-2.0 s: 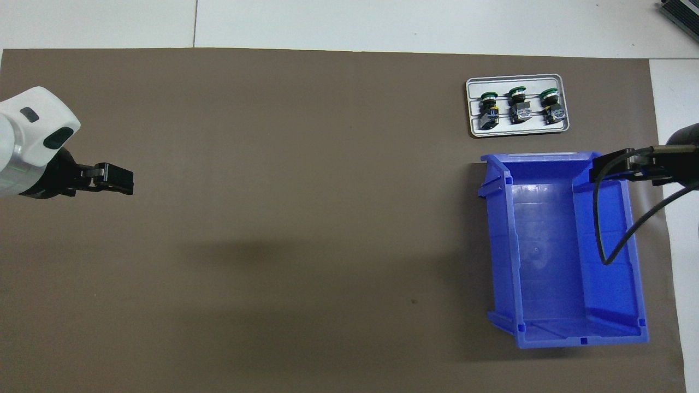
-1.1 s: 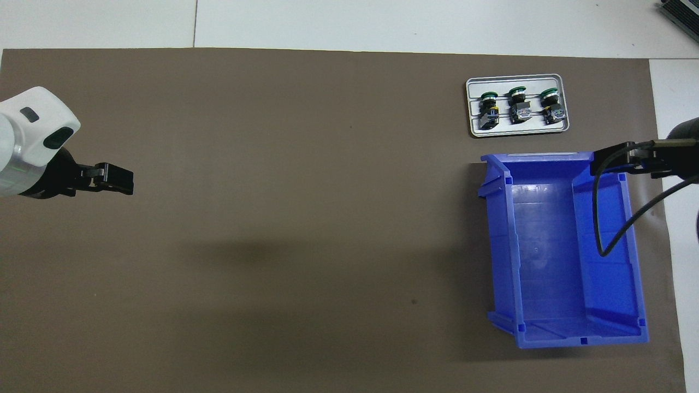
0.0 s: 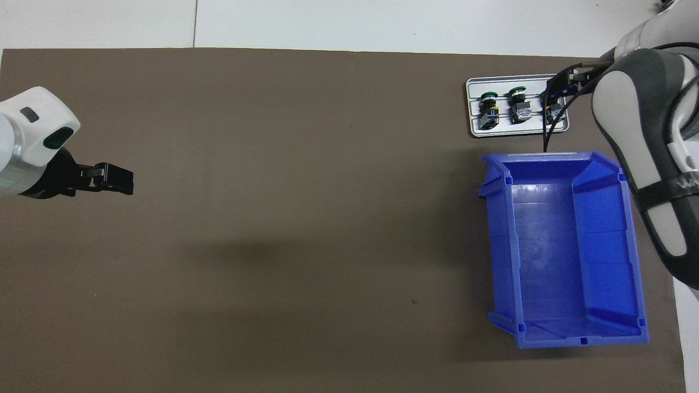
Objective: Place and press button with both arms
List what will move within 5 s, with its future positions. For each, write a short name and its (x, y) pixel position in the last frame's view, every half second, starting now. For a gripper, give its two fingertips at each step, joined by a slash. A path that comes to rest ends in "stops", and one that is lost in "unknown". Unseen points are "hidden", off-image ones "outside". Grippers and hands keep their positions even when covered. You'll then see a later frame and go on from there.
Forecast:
green push button: (519, 105) (519, 105) (519, 105) (519, 105) (519, 105) (522, 104) (514, 106) (434, 124) hidden hidden hidden
robot's right gripper: (592, 94)/(548, 95) (561, 87)/(524, 89) (546, 95)/(512, 97) (538, 98)/(508, 99) (538, 103)/(510, 104) (534, 102)/(518, 103) (537, 98)/(521, 94) (467, 119)/(453, 107) (379, 153)/(372, 136) (327, 196)/(323, 178) (323, 216)/(322, 199)

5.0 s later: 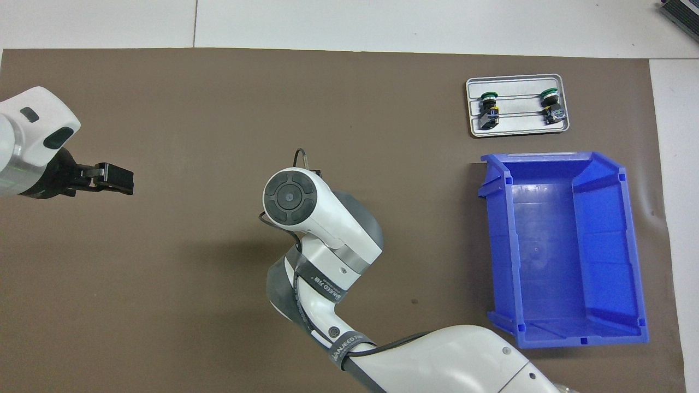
robot's left gripper: (127, 187)/(73, 189) (128, 187)/(73, 189) (138, 187)/(84, 187) (186, 186)/(140, 163) (266, 217)/(238, 177) (305, 237)/(289, 192) (312, 240)/(303, 194) (316, 242)/(309, 198) (334, 241)/(327, 202) stops
robot's right gripper: (323, 217)/(322, 200) (321, 223)/(322, 200) (332, 213)/(334, 174) (390, 191)/(383, 149) (462, 185)/(437, 146) (568, 195)/(520, 174) (611, 190)/(558, 179) (652, 165)/(592, 156) (646, 174)/(586, 167) (648, 192)/(589, 185) (649, 187)/(590, 180)

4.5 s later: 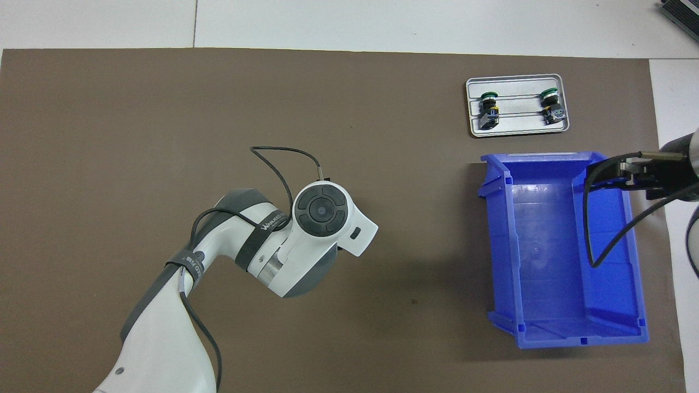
green push button: hidden hidden hidden hidden hidden hidden hidden hidden (284, 174) (232, 162) (156, 179)
robot's left gripper: (334, 233)/(328, 195) (336, 236)/(329, 199) (337, 239)/(328, 203) (339, 236)/(330, 203) (340, 232)/(333, 208) (337, 226)/(333, 211) (335, 224)/(330, 209) (323, 200)/(316, 186) (295, 170)/(284, 158) (249, 160)/(239, 149) (167, 182)/(162, 168)

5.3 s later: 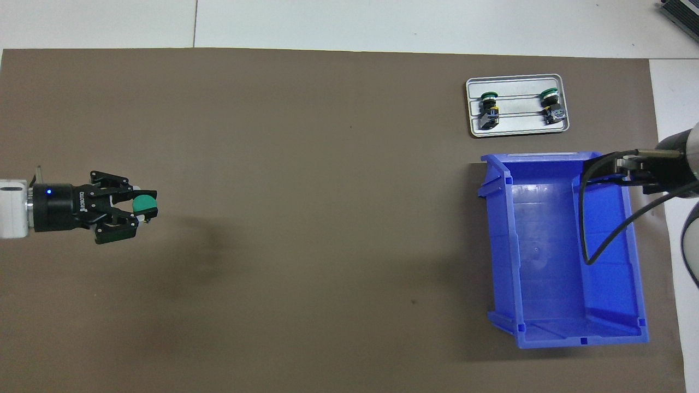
green push button: (144, 206) (174, 212) (204, 202) (235, 195) (251, 200) (260, 209) (262, 213) (259, 215) (254, 214) (251, 212) (257, 214)
robot's left gripper: (157, 208)/(153, 192) (185, 212)/(178, 198) (232, 188)/(222, 178) (247, 185)/(236, 176) (262, 189)/(250, 180) (269, 201)/(259, 192) (271, 208)/(261, 198) (272, 215)/(259, 202) (273, 222)/(252, 200) (271, 223)/(247, 199) (279, 227)/(256, 202)

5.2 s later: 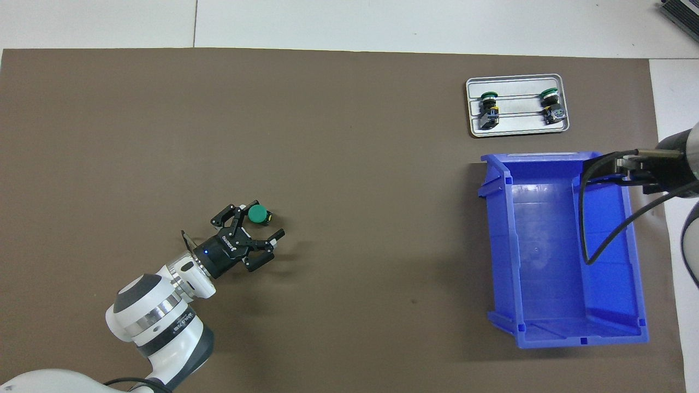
robot's left gripper: (280, 228)/(257, 202) (277, 223)/(253, 198) (282, 217)/(255, 192) (280, 216)/(253, 190) (270, 187)/(240, 165) (264, 160)/(231, 144) (256, 127)/(223, 117) (225, 77)/(196, 78) (153, 30)/(138, 48) outside/(73, 22) outside/(50, 15)

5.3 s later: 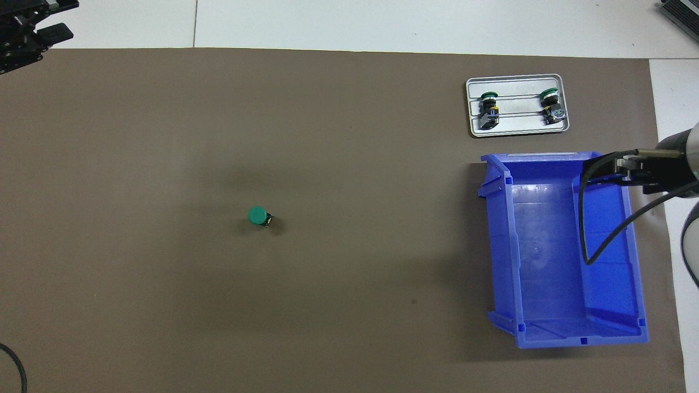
robot's left gripper: outside/(60, 23) (122, 54)/(97, 68) (177, 118)/(138, 112) (204, 166)/(175, 158) (228, 214)/(225, 212) (246, 216)/(246, 215) (252, 212)/(252, 212) (256, 212)/(255, 212) (252, 194)/(248, 191) (169, 161)/(135, 151) (101, 176)/(46, 166)
robot's right gripper: (646, 187)/(586, 180) (646, 187)/(586, 180) (646, 187)/(586, 180) (643, 185)/(583, 179) (642, 185)/(582, 179) (642, 185)/(582, 179) (642, 185)/(582, 180) (642, 185)/(582, 180) (636, 184)/(576, 179) (565, 185)/(507, 177) (480, 193)/(427, 178)

